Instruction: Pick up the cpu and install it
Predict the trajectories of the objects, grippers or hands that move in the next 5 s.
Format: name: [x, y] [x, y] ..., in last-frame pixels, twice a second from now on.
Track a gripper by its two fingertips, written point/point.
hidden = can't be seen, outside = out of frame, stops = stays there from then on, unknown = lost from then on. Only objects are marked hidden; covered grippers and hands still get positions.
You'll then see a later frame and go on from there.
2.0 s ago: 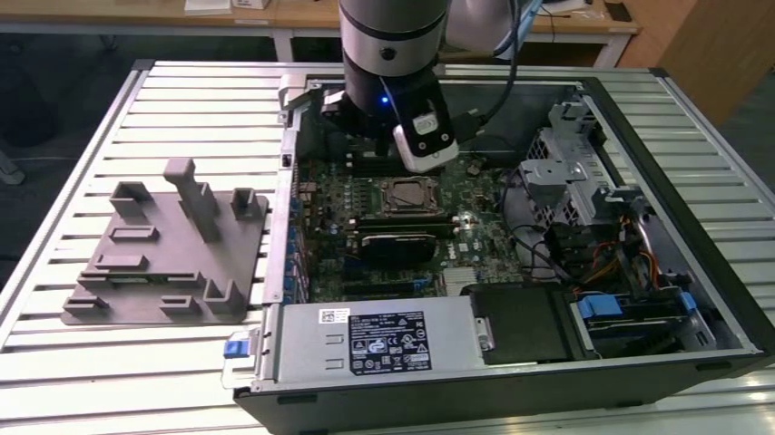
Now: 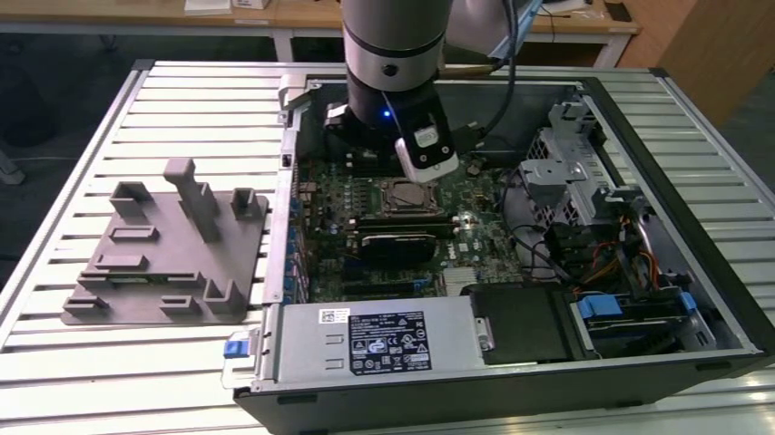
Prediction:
gripper: [384, 166]/[383, 166] [387, 168]/[386, 168] [389, 171]/[388, 171] [391, 175]/[390, 175] [392, 179]/[392, 179] [393, 182]/[392, 182] [393, 183]/[393, 183] [393, 187]/[393, 187] [395, 191]/[395, 191] [398, 195]/[397, 195] [399, 199]/[398, 199]

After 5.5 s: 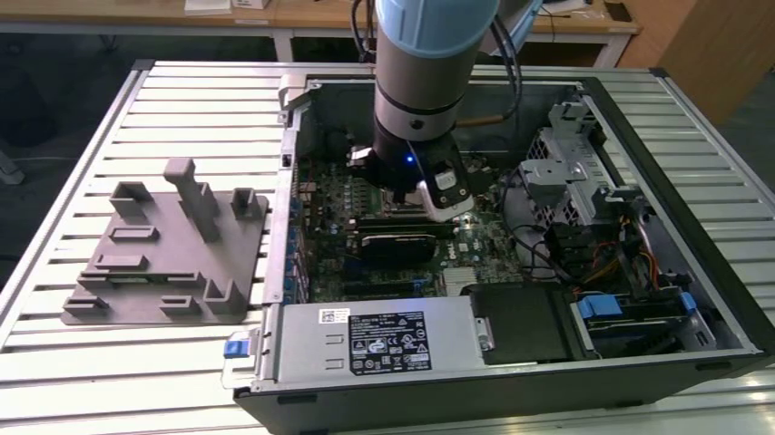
gripper: [398, 201]/[398, 201] [398, 201]/[397, 201] [397, 204]/[397, 204] [396, 207]/[396, 207] [396, 207]/[396, 207] [396, 208]/[395, 208] [396, 209]/[395, 208] [395, 212]/[394, 211] [392, 214]/[392, 214] stops

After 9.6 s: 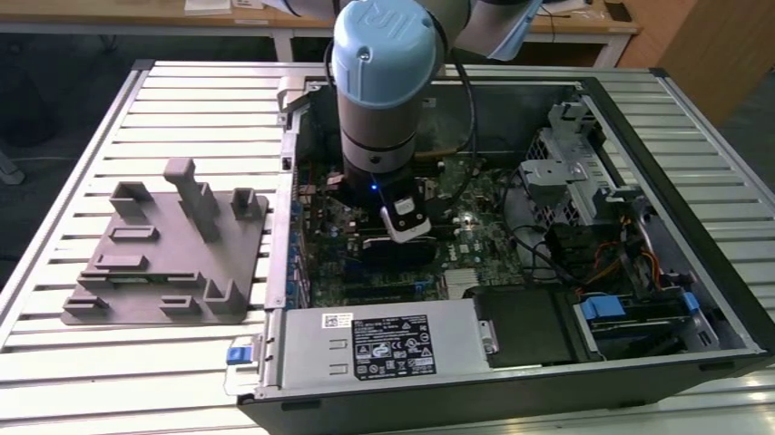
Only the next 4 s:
gripper: [374, 221]/[373, 221] [374, 220]/[373, 220] [374, 214]/[373, 214] [374, 214]/[374, 214] [381, 214]/[380, 214] [393, 214]/[392, 214] [399, 211]/[399, 211] [402, 208]/[402, 208] [404, 204]/[403, 204]

